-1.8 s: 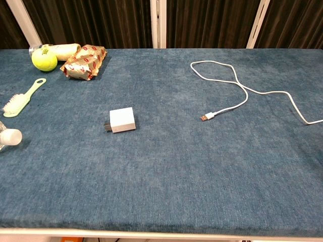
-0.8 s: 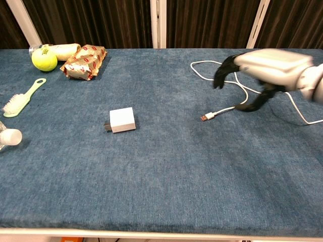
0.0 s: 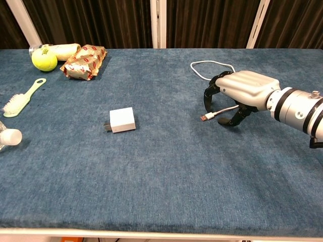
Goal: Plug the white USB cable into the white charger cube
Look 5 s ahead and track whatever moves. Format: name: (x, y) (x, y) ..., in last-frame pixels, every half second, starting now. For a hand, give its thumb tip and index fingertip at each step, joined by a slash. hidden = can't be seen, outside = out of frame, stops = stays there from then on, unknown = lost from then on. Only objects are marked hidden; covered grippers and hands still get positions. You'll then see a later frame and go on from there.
white charger cube: (122, 120) (122, 120) (122, 120) (122, 120) (122, 120) (122, 120) (122, 120) (122, 118) (122, 117) (124, 115) (126, 110)
white USB cable: (242, 89) (242, 90) (242, 90) (242, 88) (244, 86) (249, 82) (254, 80) (255, 80) (255, 80) (253, 81) (248, 83)
left robot hand: outside outside outside outside outside (68, 123)/(89, 86) (100, 130)/(119, 94) (110, 128)/(128, 95) (114, 131)/(133, 104) (121, 128)/(134, 104) (127, 120)/(133, 98)
right robot hand: (219, 121)/(208, 111) (215, 120)/(208, 113) (212, 119)/(208, 114) (213, 113)/(209, 108) (220, 105)/(216, 101) (234, 84)/(230, 79) (251, 67)/(247, 62) (256, 67)/(251, 62) (257, 67)/(252, 62) (250, 71)/(245, 66) (234, 77)/(230, 72)

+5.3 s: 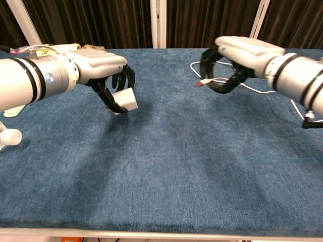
white charger cube: (124, 101) (122, 89) (131, 83) (139, 83) (141, 83) (141, 84) (142, 85) stops
white USB cable: (243, 84) (234, 86) (231, 84) (229, 84) (229, 84) stops
left robot hand: (126, 111)/(131, 89) (123, 101)/(130, 78) (133, 94)/(138, 72) (141, 94)/(146, 71) (143, 94)/(148, 71) (144, 96)/(149, 72) (144, 97)/(150, 74) (144, 98)/(149, 75) (144, 99)/(150, 77) stops
right robot hand: (208, 84)/(204, 79) (180, 91)/(175, 86) (169, 82)/(165, 76) (164, 82)/(160, 75) (164, 83)/(160, 76) (164, 84)/(160, 77) (163, 86)/(160, 79) (161, 88)/(158, 81) (161, 89)/(158, 83) (163, 89)/(160, 83) (165, 89)/(161, 82)

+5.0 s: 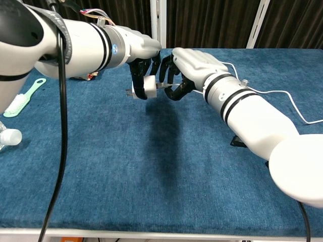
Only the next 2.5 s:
white charger cube: (143, 87) (144, 87) (143, 88) (141, 89) (133, 99) (136, 101)
left robot hand: (146, 98)/(152, 76) (146, 98)/(153, 76) (146, 100)/(152, 77) (143, 100)/(152, 78) (127, 105)/(145, 75) (53, 66)/(66, 29)
right robot hand: (165, 89)/(161, 82) (169, 89)/(168, 84) (167, 89)/(166, 84) (166, 90)/(165, 86) (203, 90)/(199, 73) (271, 64)/(263, 42)

